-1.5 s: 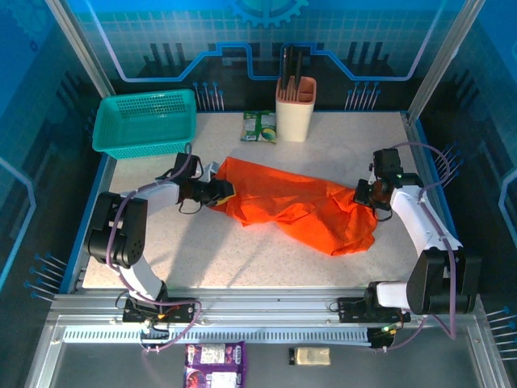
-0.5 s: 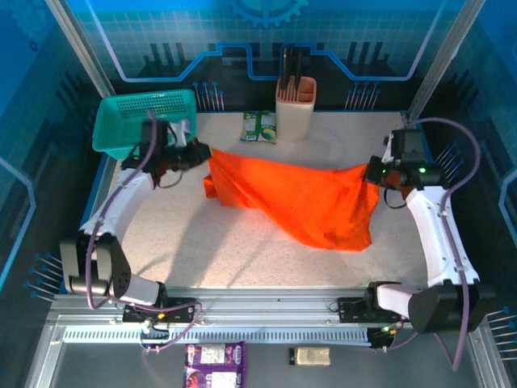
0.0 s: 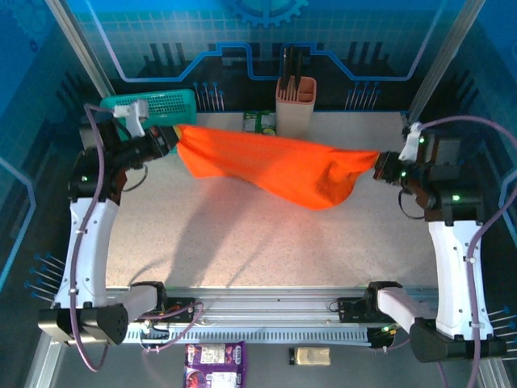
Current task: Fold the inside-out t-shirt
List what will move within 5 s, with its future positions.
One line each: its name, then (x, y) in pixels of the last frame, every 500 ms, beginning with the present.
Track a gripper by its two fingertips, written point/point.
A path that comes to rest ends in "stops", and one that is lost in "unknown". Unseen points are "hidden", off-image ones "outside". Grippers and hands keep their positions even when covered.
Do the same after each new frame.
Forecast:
orange t-shirt: (277, 163) (273, 181) (270, 198) (268, 200) (268, 194) (268, 195) (268, 195) (268, 195) (273, 188) (284, 161) (311, 147)
robot's left gripper: (179, 132)/(180, 132) (199, 198)/(200, 198) (198, 195)/(198, 195) (196, 192)/(196, 192) (196, 185)/(196, 185) (197, 186)/(197, 186) (197, 186)/(197, 186) (197, 186)/(197, 186) (194, 173)/(194, 173) (189, 145)/(189, 145) (159, 92)/(159, 92)
robot's right gripper: (379, 160)/(379, 160) (341, 213)/(352, 217) (331, 245)/(343, 248) (335, 228)/(338, 229) (350, 195)/(356, 198) (346, 207)/(355, 210) (347, 201)/(353, 203) (346, 201)/(350, 203) (355, 176)/(356, 177) (407, 111)/(407, 111) (423, 97)/(424, 97)

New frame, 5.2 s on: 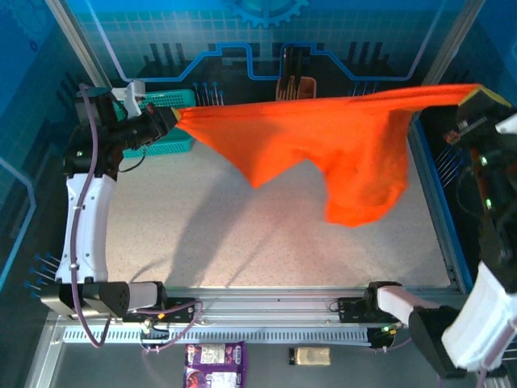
orange t-shirt: (325, 144) (303, 143) (291, 147) (307, 167) (294, 188) (287, 208) (295, 201) (295, 201) (292, 206) (292, 219) (291, 220)
robot's left gripper: (177, 115)/(177, 115) (154, 94)/(154, 94) (156, 97)/(156, 97) (138, 114)/(139, 114) (166, 95)/(166, 95) (205, 152)/(205, 152) (202, 141)/(210, 133) (229, 199)/(239, 194) (221, 231)/(231, 225) (215, 243)/(224, 237) (216, 191)/(224, 185)
robot's right gripper: (475, 86)/(476, 87) (432, 93)/(433, 94) (451, 98)/(452, 99) (508, 131)/(508, 132) (450, 83)/(451, 84) (377, 129)/(377, 129) (362, 119)/(376, 127) (334, 179)/(349, 188) (327, 218)/(344, 232) (333, 229)/(349, 246) (337, 184)/(352, 197)

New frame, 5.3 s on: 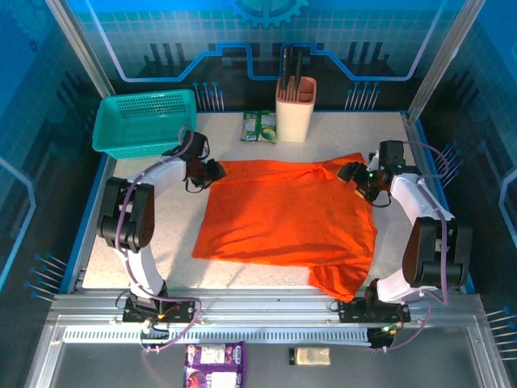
robot's left gripper: (216, 181)/(222, 177) (214, 186)/(220, 182) (219, 175)/(219, 175) (216, 176)/(220, 174) (216, 184)/(221, 180) (215, 184)/(222, 180) (218, 163)/(218, 163) (216, 146)/(224, 139) (229, 186)/(237, 182) (225, 203)/(232, 199) (222, 205)/(230, 202)
robot's right gripper: (340, 177)/(355, 190) (344, 176)/(358, 190) (344, 177)/(359, 191) (345, 178)/(359, 192) (345, 177)/(360, 191) (345, 178)/(359, 192) (346, 178)/(360, 192) (346, 179)/(360, 193) (342, 176)/(353, 189) (342, 170)/(348, 180) (343, 164)/(346, 172)

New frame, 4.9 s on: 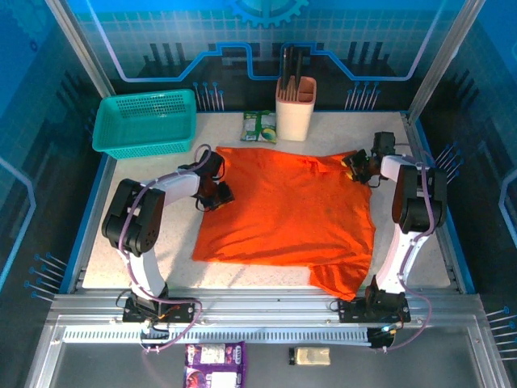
robot's left gripper: (222, 205)/(230, 201) (222, 205)/(230, 201) (219, 205)/(226, 201) (226, 170)/(233, 167) (208, 174)/(215, 171) (216, 175)/(224, 171) (231, 213)/(239, 210) (227, 219)/(235, 216) (223, 211)/(232, 208) (209, 229)/(218, 226) (202, 230)/(209, 225)
robot's right gripper: (343, 164)/(346, 172) (343, 160)/(344, 161) (342, 122)/(346, 131) (336, 150)/(342, 160) (345, 157)/(353, 172) (334, 146)/(342, 159) (313, 135)/(322, 147) (312, 131)/(320, 143) (327, 128)/(334, 141) (338, 184)/(348, 196) (340, 207)/(350, 221)

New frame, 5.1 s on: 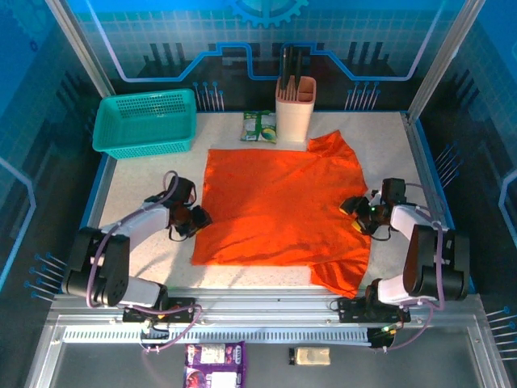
robot's left gripper: (201, 229)/(208, 224) (194, 237)/(202, 232) (188, 259)/(195, 254) (188, 266)/(195, 262) (189, 265)/(195, 261) (192, 265)/(194, 263) (193, 264)/(193, 264) (193, 262)/(194, 262) stops
robot's right gripper: (342, 209)/(352, 223) (346, 229)/(358, 241) (340, 244)/(354, 254) (342, 245)/(356, 255) (342, 243)/(356, 253) (343, 247)/(358, 257) (357, 265)/(365, 274) (359, 268)/(363, 277) (350, 262)/(357, 270) (322, 276)/(334, 276) (306, 281)/(317, 277)

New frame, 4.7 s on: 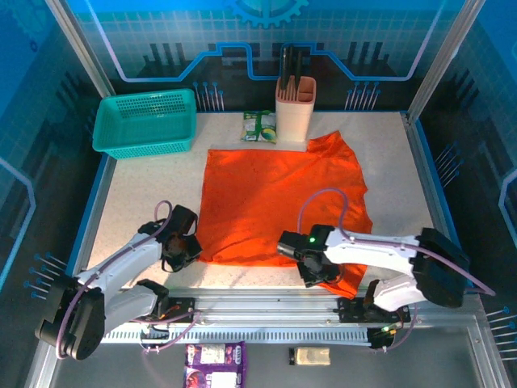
orange t-shirt: (287, 210) (288, 208) (289, 206) (290, 202) (289, 197) stops
robot's left gripper: (194, 259)/(194, 258) (193, 258)/(193, 258) (192, 252)/(192, 252) (193, 238)/(193, 238) (197, 211)/(197, 210) (200, 206)/(201, 206) (193, 201)/(199, 199) (200, 210)/(206, 208) (202, 217)/(208, 215) stops
robot's right gripper: (313, 281)/(325, 278) (305, 282)/(313, 279) (321, 274)/(322, 273) (333, 244)/(334, 243) (325, 219)/(326, 219) (320, 213)/(321, 213) (324, 213)/(335, 209) (338, 244)/(350, 246) (338, 239)/(347, 246) (341, 236)/(345, 239) (345, 212)/(345, 212)

